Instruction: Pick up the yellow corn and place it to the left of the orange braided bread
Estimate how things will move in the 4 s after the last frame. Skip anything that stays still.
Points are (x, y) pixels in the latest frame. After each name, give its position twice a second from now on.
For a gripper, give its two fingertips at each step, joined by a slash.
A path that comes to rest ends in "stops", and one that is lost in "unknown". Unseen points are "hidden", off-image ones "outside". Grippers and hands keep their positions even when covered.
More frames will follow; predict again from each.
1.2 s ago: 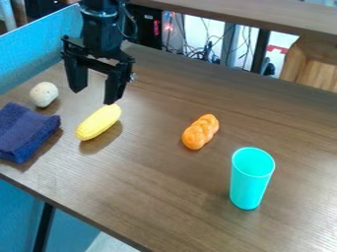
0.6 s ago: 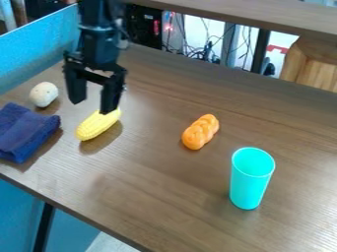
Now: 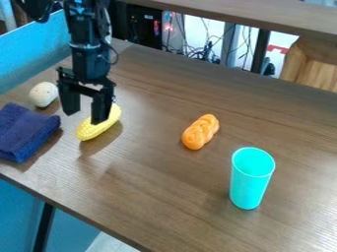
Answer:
yellow corn: (98, 123) (97, 122) (92, 120) (104, 122) (129, 122) (154, 122) (160, 122) (166, 124) (167, 124)
black robot gripper: (72, 113)/(97, 123) (75, 125)/(100, 134) (81, 123)/(103, 131) (93, 125)/(114, 134) (118, 126)/(138, 135) (143, 127)/(163, 136) (145, 127)/(170, 137) (146, 106)/(174, 110) (95, 109)/(124, 121)

